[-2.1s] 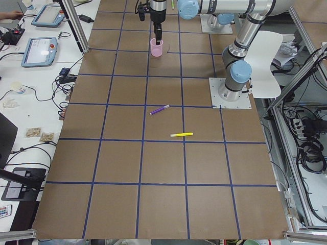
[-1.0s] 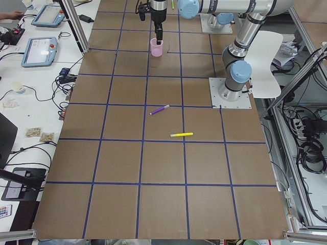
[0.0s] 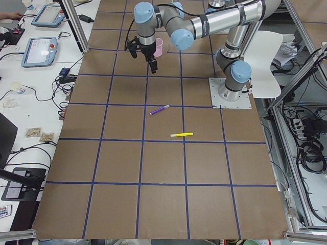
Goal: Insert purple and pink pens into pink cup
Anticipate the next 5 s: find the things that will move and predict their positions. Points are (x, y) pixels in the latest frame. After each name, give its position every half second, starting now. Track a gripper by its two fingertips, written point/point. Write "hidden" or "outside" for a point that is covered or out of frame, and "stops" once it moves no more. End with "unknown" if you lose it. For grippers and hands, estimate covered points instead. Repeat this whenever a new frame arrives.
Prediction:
purple pen: (159, 110) (159, 110) (159, 110) (159, 110) (159, 110) (159, 110) (159, 110) (159, 109) (156, 107) (153, 105) (153, 105)
pink pen: hidden hidden (161, 9) (161, 9) (161, 9) (161, 9) (161, 9) (161, 8) (159, 5) (155, 1) (155, 6)
left gripper: (154, 73)/(155, 69) (153, 94)/(156, 91) (153, 109)/(156, 106) (154, 114)/(157, 111) (154, 117)/(157, 114) (154, 116)/(156, 113) (153, 115)/(154, 113) (152, 114)/(154, 112) (149, 112)/(151, 110) (146, 109)/(147, 107) (145, 110)/(147, 108)

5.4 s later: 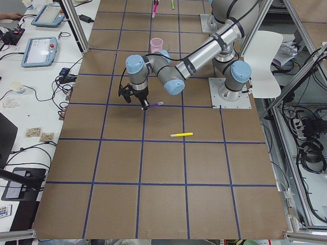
purple pen: (153, 106) (153, 106) (153, 106) (150, 100) (144, 90) (137, 79) (136, 56) (140, 45) (146, 38) (148, 39) (151, 40)
pink pen: (155, 10) (156, 21) (158, 32) hidden hidden hidden (156, 44) stops
left gripper: (145, 110)/(147, 108) (145, 110)/(147, 108) (146, 110)/(147, 108) (142, 104)/(144, 101) (136, 92)/(137, 89) (130, 80)/(130, 77) (129, 56)/(130, 54) (134, 44)/(134, 42) (140, 38)/(141, 35) (143, 39)/(143, 36) (145, 39)/(146, 37)
right gripper: (155, 4)/(158, 5) (156, 15)/(159, 15) (156, 26)/(159, 26) (154, 27)/(159, 28) (148, 20)/(158, 22) (143, 14)/(156, 16) outside outside outside outside outside

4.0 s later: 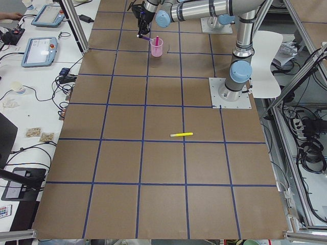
purple pen: (146, 38) (148, 39) (151, 40) (154, 41) (155, 44) stops
left gripper: (140, 38)/(141, 35) (143, 39)/(143, 36) (145, 39)/(146, 37) (148, 40)/(149, 38) (150, 42)/(150, 39) (150, 43)/(146, 36) (145, 45)/(144, 40) (144, 46)/(144, 42) (148, 46)/(148, 42) (152, 46)/(152, 42) (155, 45)/(155, 42)

